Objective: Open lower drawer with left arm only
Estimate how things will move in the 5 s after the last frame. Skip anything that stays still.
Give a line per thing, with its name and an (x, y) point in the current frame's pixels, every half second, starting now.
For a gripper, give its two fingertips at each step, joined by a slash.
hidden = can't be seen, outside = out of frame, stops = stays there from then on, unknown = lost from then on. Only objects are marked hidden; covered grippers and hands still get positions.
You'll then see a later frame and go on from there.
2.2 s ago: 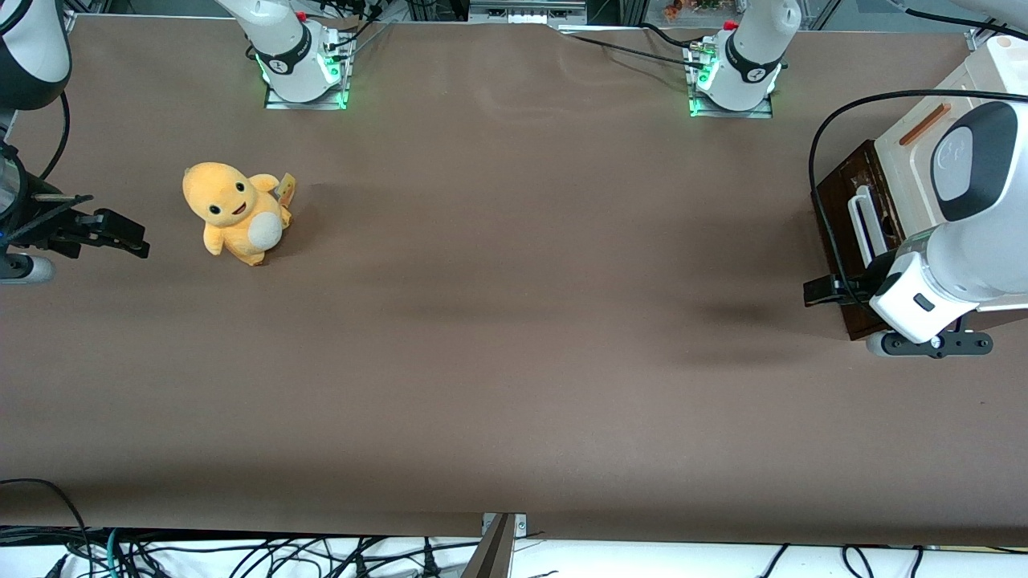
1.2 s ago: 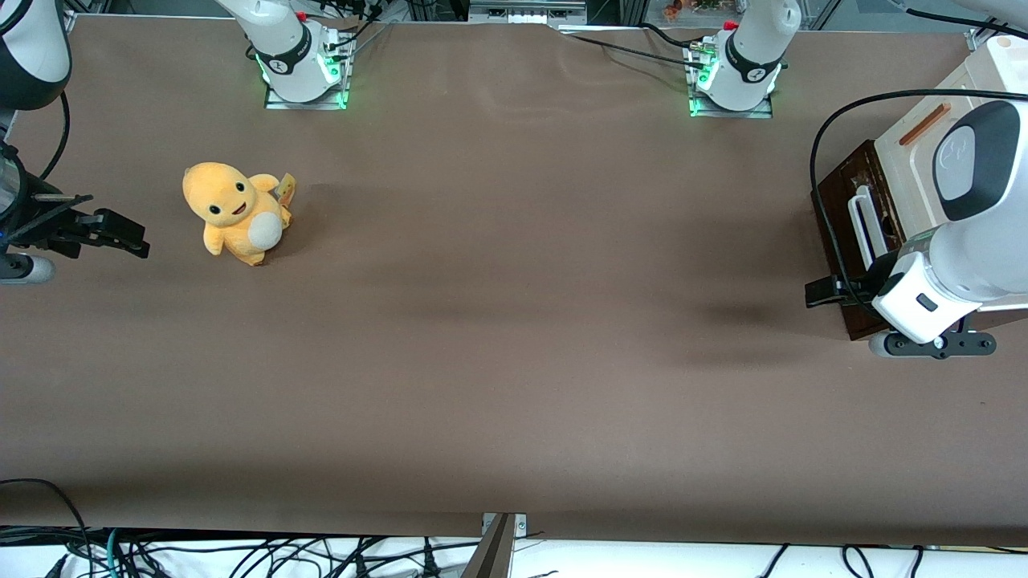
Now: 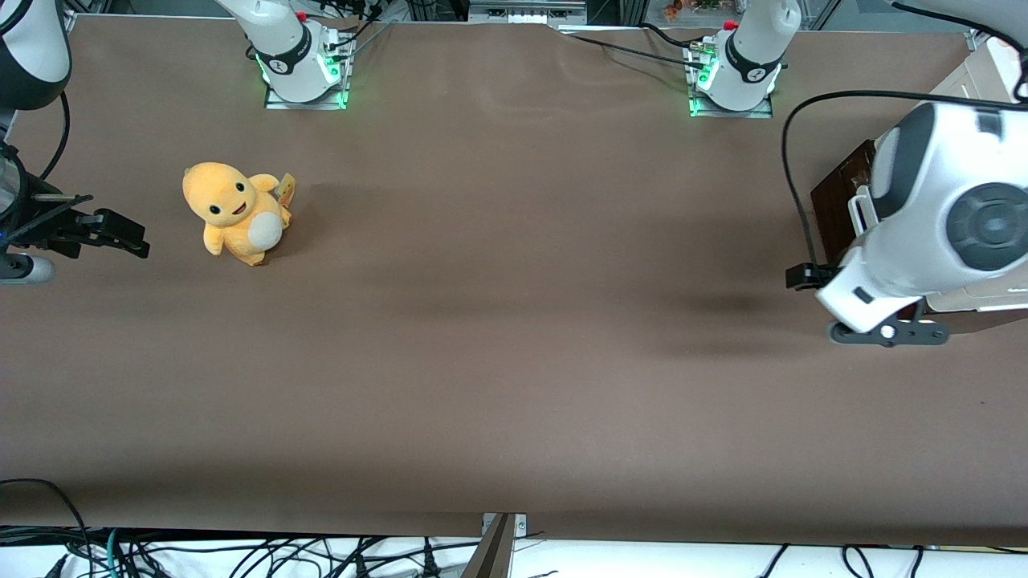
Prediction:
gripper: (800, 285)/(862, 284) (792, 270)/(855, 262) (788, 271)/(842, 253) (787, 268)/(828, 249) (803, 254)/(838, 237) (817, 250)/(849, 231) (830, 251)/(861, 232) (840, 254)/(870, 236) (849, 254)/(878, 239) (855, 252)/(882, 240) (859, 250)/(881, 241)

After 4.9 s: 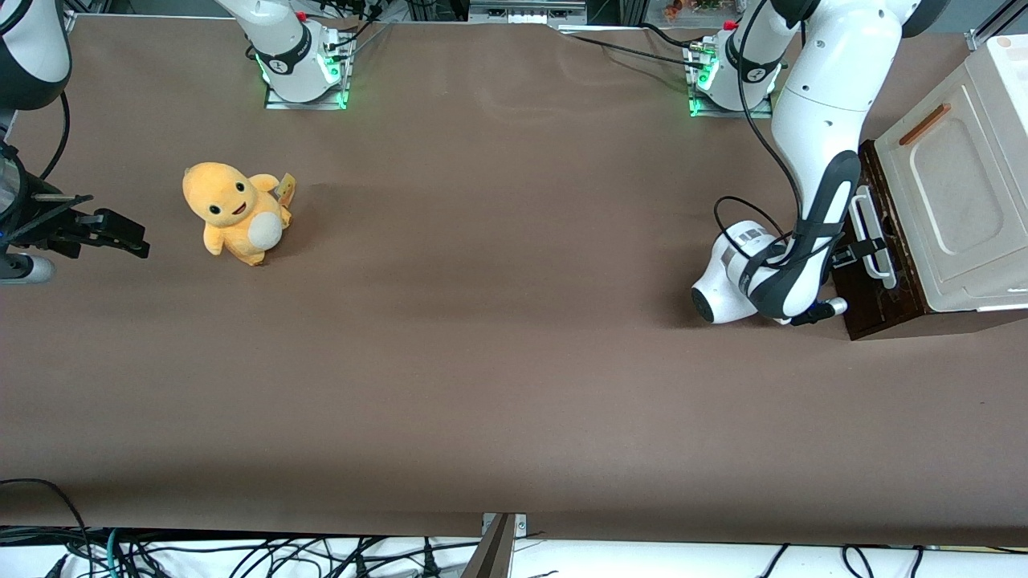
dark wooden drawer with white handle: (887, 238) (887, 238) (887, 238) (883, 238) (876, 238) (868, 238) (863, 238) (859, 236) stops
gripper: (856, 251)/(882, 241) (867, 247)/(878, 243) (869, 247)/(876, 244) (865, 247)/(872, 244) (853, 248)/(860, 245) (838, 249)/(844, 246) (832, 249)/(839, 246) (826, 250)/(833, 247) stops

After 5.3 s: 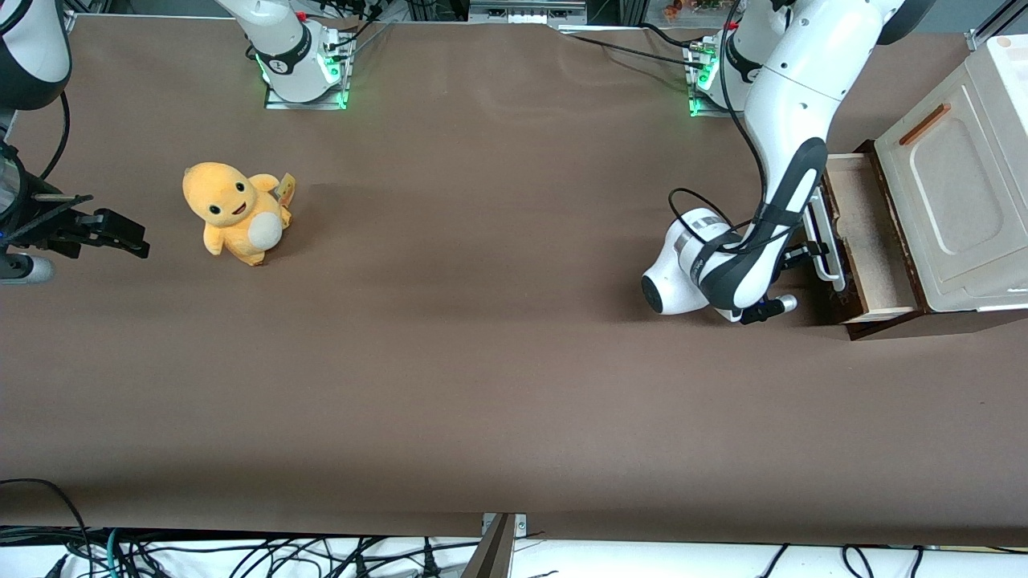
gripper: (819, 250)/(826, 247) (819, 250)/(826, 247) (803, 251)/(829, 240) (777, 260)/(814, 245) (755, 276)/(802, 261) (751, 282)/(807, 268) (759, 281)/(817, 270) (788, 281)/(852, 279) (806, 290)/(868, 287) (810, 303)/(871, 299) (815, 323)/(874, 319)

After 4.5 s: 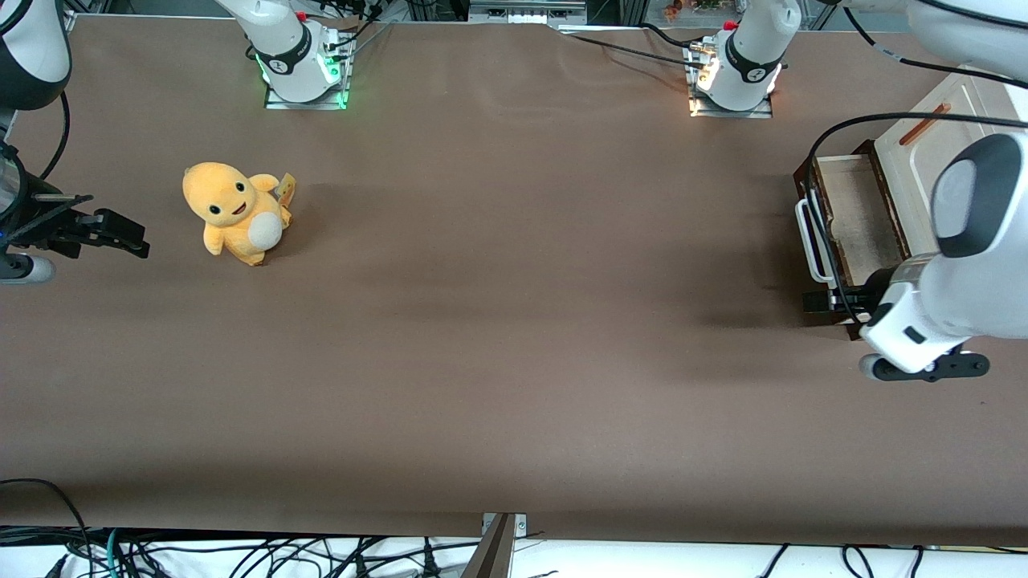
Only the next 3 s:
gripper: (810, 302)/(871, 298) (816, 320)/(874, 316) (826, 327)/(886, 328) (829, 331)/(889, 332) (827, 320)/(886, 322) (831, 319)/(891, 321) (828, 309)/(889, 311)

